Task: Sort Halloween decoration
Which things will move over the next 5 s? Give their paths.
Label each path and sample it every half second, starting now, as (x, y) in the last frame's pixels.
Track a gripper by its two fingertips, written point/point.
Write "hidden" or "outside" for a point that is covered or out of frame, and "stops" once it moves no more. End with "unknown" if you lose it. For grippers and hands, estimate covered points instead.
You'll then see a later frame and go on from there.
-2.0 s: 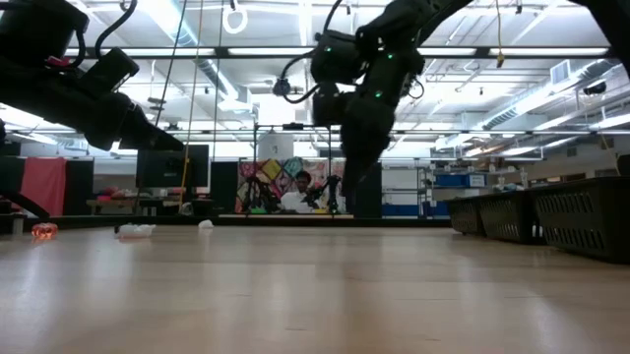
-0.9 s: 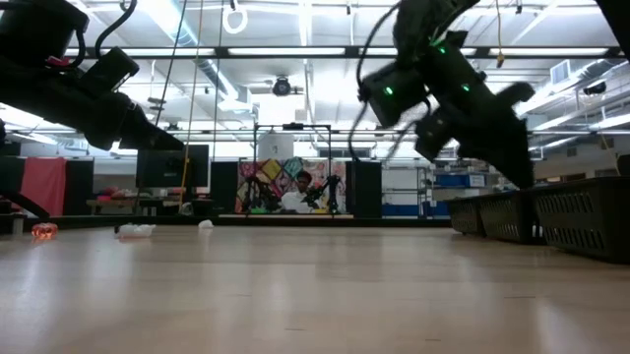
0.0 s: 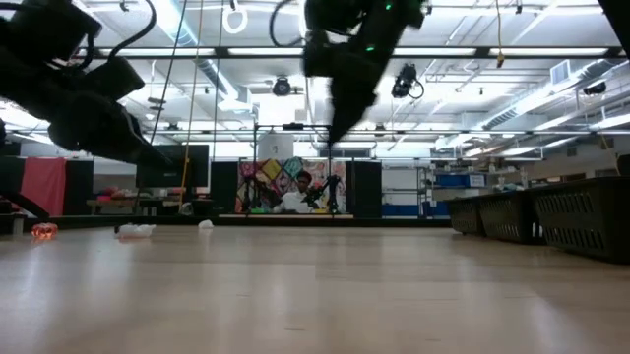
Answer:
white ghost decoration: (142, 231) (142, 231) (139, 231) (131, 230) (124, 229) (102, 231) stops
white ghost decoration: (130, 231) (130, 231) (130, 231) (130, 231) (130, 231) (129, 231) (129, 231) (126, 232) (112, 233) (100, 232) (100, 232)
robot's left gripper: (169, 166)/(167, 167) (168, 156)/(169, 158) (166, 154)/(169, 157) (162, 158)/(165, 161) (162, 157)/(165, 160) (159, 169)/(158, 170) (162, 154)/(167, 156) (161, 146)/(168, 149) (162, 139)/(169, 143) (163, 141)/(169, 145) (160, 135)/(167, 139)
robot's right gripper: (336, 148)/(336, 150) (206, 158)/(213, 161) (136, 198)/(151, 198) (136, 239)/(150, 235) (158, 234)/(164, 231) (154, 227)/(160, 225) (123, 181)/(138, 180) (116, 199)/(132, 197) (119, 234)/(129, 233) (129, 223)/(137, 224) (126, 208)/(137, 205)

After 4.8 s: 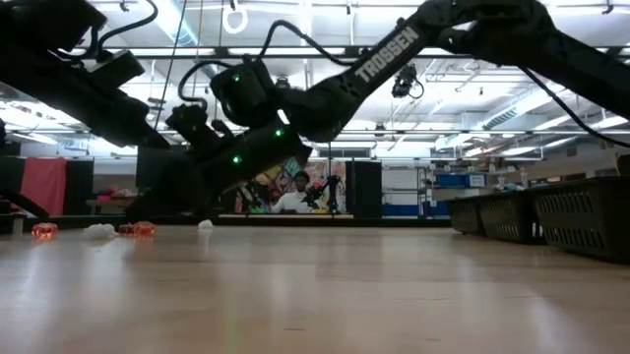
orange pumpkin decoration: (144, 229) (142, 229) (139, 229) (136, 228) (159, 211) (228, 175) (346, 171) (464, 166) hidden hidden hidden
robot's left gripper: (162, 141)/(168, 145) (161, 135)/(169, 139) (169, 146)/(173, 148) (166, 149)/(170, 152) (166, 149)/(170, 152) (166, 150)/(169, 153) (172, 141)/(176, 143) (186, 123)/(188, 126) (191, 120)/(187, 120) (189, 117)/(181, 116) (196, 167)/(200, 167)
robot's right gripper: (131, 207)/(140, 204) (132, 220)/(142, 217) (134, 226)/(140, 224) (136, 227)/(139, 225) (139, 217)/(142, 217) (228, 160)/(227, 164) (437, 107)/(433, 119) (521, 136)/(516, 142) (504, 194)/(502, 193) (504, 203)/(502, 202) (374, 161)/(378, 163)

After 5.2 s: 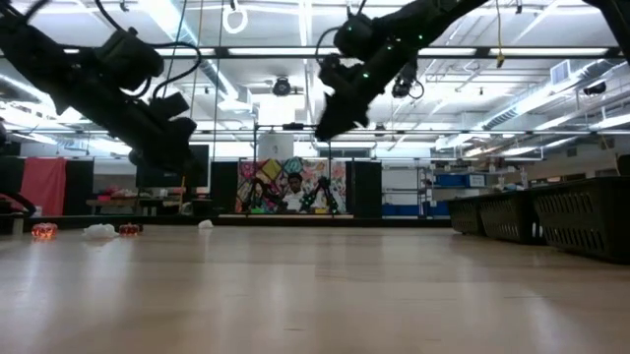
robot's left gripper: (200, 175)/(205, 174) (207, 197)/(219, 196) (208, 227)/(220, 228) (207, 235)/(214, 235) (214, 228)/(216, 228) (267, 201)/(268, 199) (398, 167)/(399, 163) (487, 158)/(489, 155) (530, 176)/(538, 170) (463, 144)/(469, 140) (331, 148)/(332, 146)
robot's right gripper: (317, 136)/(322, 140) (276, 97)/(281, 102) (278, 98)/(283, 103) (278, 98)/(283, 103) (283, 112)/(289, 116) (324, 111)/(330, 116) (376, 74)/(380, 83) (386, 50)/(392, 59) (382, 55)/(388, 64) (377, 31)/(383, 38) (341, 34)/(345, 44)

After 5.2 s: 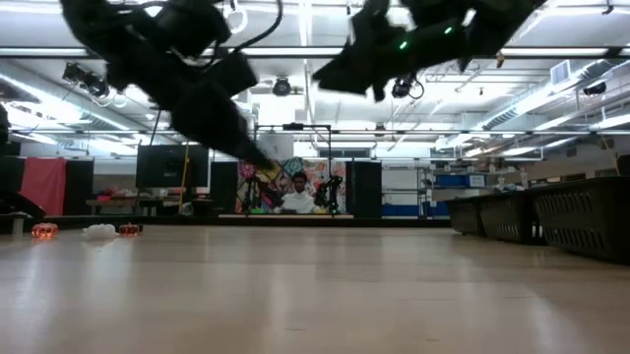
small black decoration: (135, 228) (135, 228) (135, 228) (136, 229) (139, 229) (142, 230) (143, 230) (143, 230) (143, 230) (146, 230) (180, 217)
robot's left gripper: (278, 165)/(277, 164) (184, 183)/(182, 183) (165, 162)/(164, 161) (140, 203)/(134, 209) (132, 223)/(137, 226) (148, 226)/(155, 221) (160, 205)/(161, 201) (125, 212)/(138, 213) (139, 214)/(159, 215) (131, 237)/(148, 241) (150, 234)/(151, 234)
robot's right gripper: (315, 73)/(321, 82) (265, 116)/(271, 119) (261, 113)/(265, 116) (264, 119)/(268, 121) (266, 127)/(270, 129) (266, 127)/(269, 129) (266, 126)/(269, 128) (266, 126)/(269, 127) (265, 122)/(265, 123) (266, 125)/(266, 124) (280, 134)/(280, 130)

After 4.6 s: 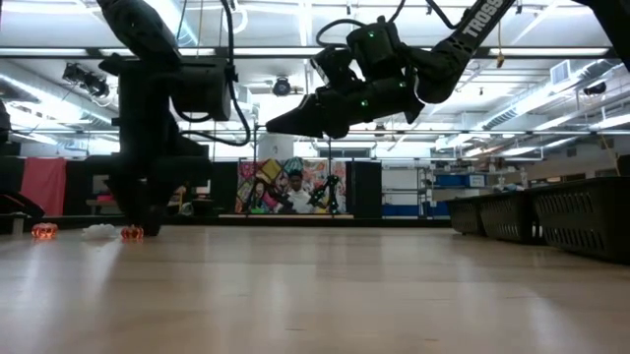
small black decoration: (147, 230) (189, 214) (288, 192) (399, 161) (482, 134) (597, 137) hidden hidden hidden hidden hidden
robot's left gripper: (137, 235)/(149, 238) (173, 227)/(174, 227) (285, 195)/(286, 195) (413, 153)/(415, 153) (487, 130)/(488, 128) (609, 120)/(611, 117) (584, 121)/(602, 102) (426, 129)/(424, 125) (212, 183)/(205, 182) (153, 217)/(144, 222) (137, 236)/(128, 241)
robot's right gripper: (266, 125)/(266, 123) (290, 131)/(290, 128) (354, 105)/(356, 107) (409, 76)/(414, 80) (442, 46)/(448, 51) (456, 19)/(463, 25) (456, 23)/(463, 29) (451, 19)/(456, 25) (394, 66)/(398, 71) (357, 82)/(359, 86) (344, 90)/(346, 95)

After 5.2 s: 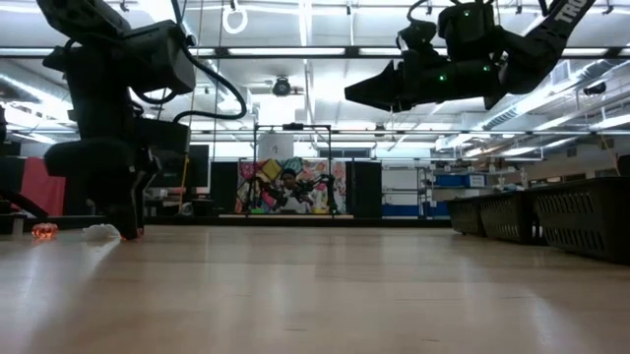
orange pumpkin decoration: (132, 233) (166, 223) (215, 229) (232, 234) (234, 235) hidden (218, 230) (225, 215) (270, 188) hidden hidden
robot's left gripper: (131, 238)/(125, 242) (147, 230)/(143, 232) (240, 209)/(240, 209) (271, 194)/(272, 192) (280, 239)/(281, 243) (278, 257)/(280, 259) (280, 252)/(280, 252) (292, 221)/(292, 221) (331, 205)/(331, 205) (403, 153)/(403, 152) (476, 157)/(476, 157)
robot's right gripper: (344, 91)/(345, 94) (344, 91)/(345, 94) (359, 101)/(362, 103) (356, 105)/(359, 107) (352, 99)/(354, 103) (352, 98)/(354, 102) (352, 95)/(353, 99) (352, 95)/(353, 99) (353, 97)/(354, 100) (381, 71)/(384, 74) (404, 41)/(407, 45)

